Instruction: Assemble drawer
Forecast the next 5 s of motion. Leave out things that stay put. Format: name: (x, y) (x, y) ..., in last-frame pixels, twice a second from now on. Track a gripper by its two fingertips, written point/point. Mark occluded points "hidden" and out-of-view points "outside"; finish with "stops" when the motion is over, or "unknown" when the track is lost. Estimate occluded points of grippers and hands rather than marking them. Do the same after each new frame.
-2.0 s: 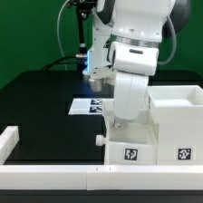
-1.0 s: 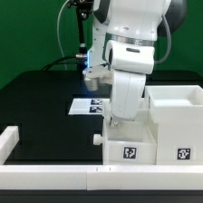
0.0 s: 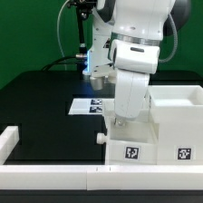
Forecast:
white drawer with round knob: (130, 143) (131, 144) (130, 143) (130, 142) (129, 141) (130, 142) (122, 144) (108, 146) (82, 147) (81, 147) (80, 147)
gripper: (120, 125)/(119, 125) (121, 125)/(121, 125) (119, 127)/(119, 126) (117, 124)/(117, 123) (119, 123)/(119, 123) (122, 125)/(123, 124) (111, 126)/(111, 125) (105, 127)/(105, 127) (77, 130)/(78, 129) (76, 134)/(79, 126) (75, 136)/(81, 121)

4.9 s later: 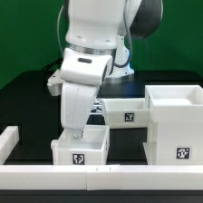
white drawer with round knob: (81, 147) (75, 147) (69, 146) (64, 146) (58, 146) stops
gripper: (76, 137)/(82, 122) (60, 136)/(69, 121) (59, 137)/(68, 122) (50, 135)/(59, 123) (46, 135)/(53, 123) (51, 134)/(52, 123) (54, 135)/(55, 121) (44, 132)/(47, 116) (52, 132)/(53, 116) (59, 130)/(59, 113) (50, 138)/(51, 120)

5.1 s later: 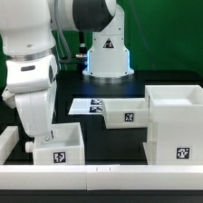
white drawer with round knob: (57, 146) (48, 146) (44, 145) (40, 144) (79, 133) (69, 133) (96, 136) (108, 137) (127, 140) (130, 142) (130, 145)
gripper: (48, 139)/(50, 121) (33, 139)/(38, 124) (34, 135)/(37, 128) (36, 132)/(36, 131) (68, 123)/(68, 122) (61, 122)/(62, 121) (91, 125)/(91, 125) (92, 125)/(92, 125) (111, 128)/(111, 127) (115, 130)/(115, 129) (116, 133)/(115, 132)

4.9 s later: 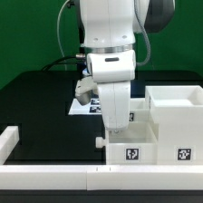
white drawer with round knob: (130, 145) (130, 145) (130, 145) (128, 145) (124, 145) (126, 144) (128, 144) (129, 144) (129, 141) (131, 141) (132, 143)
gripper: (115, 133)/(115, 132) (117, 133)/(117, 132) (118, 133)/(118, 132) (113, 133)/(112, 133) (111, 134)/(111, 133) (115, 128)/(115, 128) (118, 132)/(118, 131) (117, 133)/(117, 132) (118, 128)/(118, 127) (125, 127)/(125, 127) (130, 130)/(131, 129)

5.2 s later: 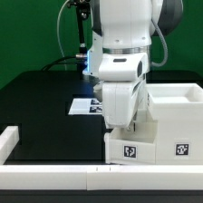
white drawer with round knob: (132, 143) (126, 142) (125, 143) (125, 143) (124, 144) (127, 145) (129, 145) (130, 145) (135, 145) (144, 144) (144, 145)
gripper: (130, 131)/(130, 131) (119, 133)/(119, 132) (117, 133)/(117, 132) (110, 134)/(109, 133) (109, 134)/(109, 133) (114, 132)/(114, 131) (116, 132)/(116, 131) (116, 133)/(115, 132) (123, 133)/(123, 132) (129, 133)/(129, 132) (126, 125)/(124, 117)

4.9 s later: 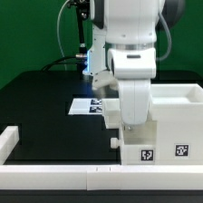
white drawer with round knob: (144, 145) (144, 145) (147, 145) (151, 144) (153, 144) (159, 145) (165, 145) (171, 144) stops
gripper: (129, 129)/(128, 123) (94, 128)/(93, 113) (102, 151)/(105, 132) (123, 147)/(125, 129) (111, 148)/(114, 130) (110, 148)/(113, 130) (125, 147)/(129, 128) (131, 147)/(136, 128) (111, 149)/(116, 130) (98, 124)/(112, 111) (104, 115)/(121, 104)

